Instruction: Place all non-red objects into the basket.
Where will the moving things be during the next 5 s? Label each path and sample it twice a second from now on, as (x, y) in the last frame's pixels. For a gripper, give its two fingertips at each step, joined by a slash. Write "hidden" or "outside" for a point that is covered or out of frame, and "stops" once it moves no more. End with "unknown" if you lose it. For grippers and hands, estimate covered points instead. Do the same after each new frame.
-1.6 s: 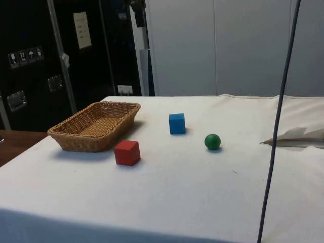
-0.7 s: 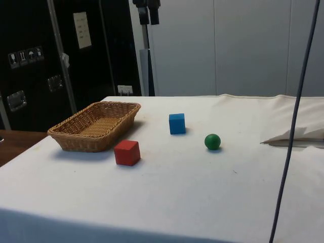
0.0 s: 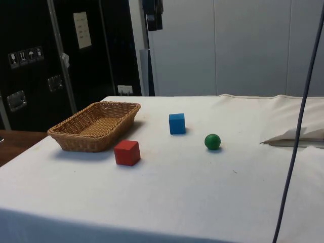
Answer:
black two-finger gripper: (152, 30)/(158, 29) (155, 36)/(160, 33) (158, 41)/(162, 38) (163, 46)/(167, 42) (167, 53)/(170, 48) (169, 66)/(172, 61) (170, 78)/(173, 73) (171, 87)/(174, 81) (169, 98)/(172, 91) (170, 107)/(173, 99) (172, 114)/(174, 105)

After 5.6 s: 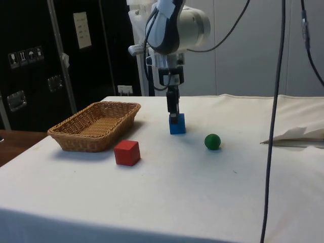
blue cube: (177, 124) (177, 124) (177, 124) (175, 119) (169, 104) (157, 91) (139, 83) (123, 85) (112, 94) (110, 105) (113, 117)
black two-finger gripper: (174, 123)/(176, 113) (174, 127)/(176, 117) (173, 129)/(175, 120) (172, 123)/(174, 115) (166, 108)/(168, 101) (154, 94)/(157, 88) (136, 86)/(140, 81) (120, 89)/(125, 84) (109, 97)/(115, 92) (107, 109)/(113, 103) (108, 120)/(116, 113)

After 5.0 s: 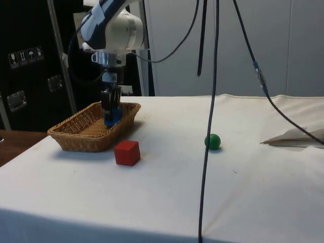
black two-finger gripper: (108, 120)/(116, 113) (107, 118)/(117, 112) (106, 108)/(116, 102) (108, 93)/(117, 89) (115, 84)/(123, 81) (122, 76)/(129, 72) (131, 71)/(137, 68) (139, 66)/(145, 63) (143, 69)/(147, 65) (154, 68)/(157, 62) (163, 66)/(164, 59)

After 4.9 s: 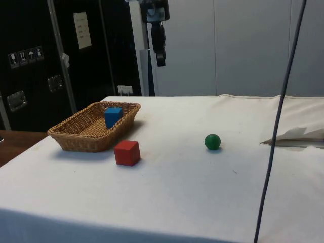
black two-finger gripper: (161, 66)/(163, 59) (170, 65)/(170, 57) (182, 63)/(181, 56) (197, 73)/(193, 67) (203, 82)/(199, 75) (209, 90)/(204, 82) (215, 98)/(210, 90) (221, 111)/(215, 102) (221, 123)/(214, 111) (219, 129)/(214, 117) (218, 134)/(213, 121)

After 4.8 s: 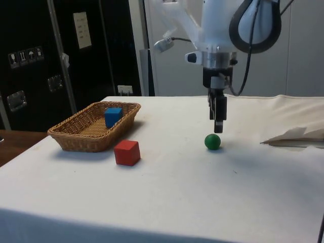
green ball: (213, 142) (213, 142) (213, 142) (213, 142) (213, 142) (213, 142) (213, 142) (210, 134) (205, 120) (195, 106) (179, 93)
black two-finger gripper: (218, 132)/(213, 119) (217, 137)/(213, 123) (216, 141)/(212, 127) (214, 143)/(211, 129) (212, 145)/(210, 132) (211, 150)/(209, 137) (210, 152)/(209, 142) (207, 144)/(207, 134) (201, 130)/(201, 121) (190, 114)/(192, 106) (174, 101)/(176, 94)

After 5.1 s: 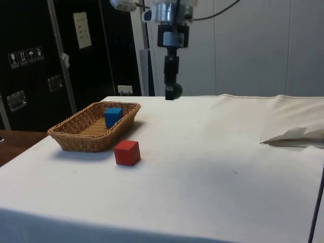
green ball: (175, 91) (155, 94) (137, 97) (119, 102) (104, 107) (98, 113) (100, 121) (102, 131) (104, 131) stops
black two-finger gripper: (170, 99)/(172, 92) (150, 102)/(153, 95) (131, 106)/(135, 98) (113, 110)/(118, 103) (98, 114)/(104, 107) (92, 121)/(99, 114) (94, 130)/(100, 122) (92, 129)/(102, 119) (91, 119)/(102, 111) (92, 106)/(103, 99) (94, 94)/(105, 87)

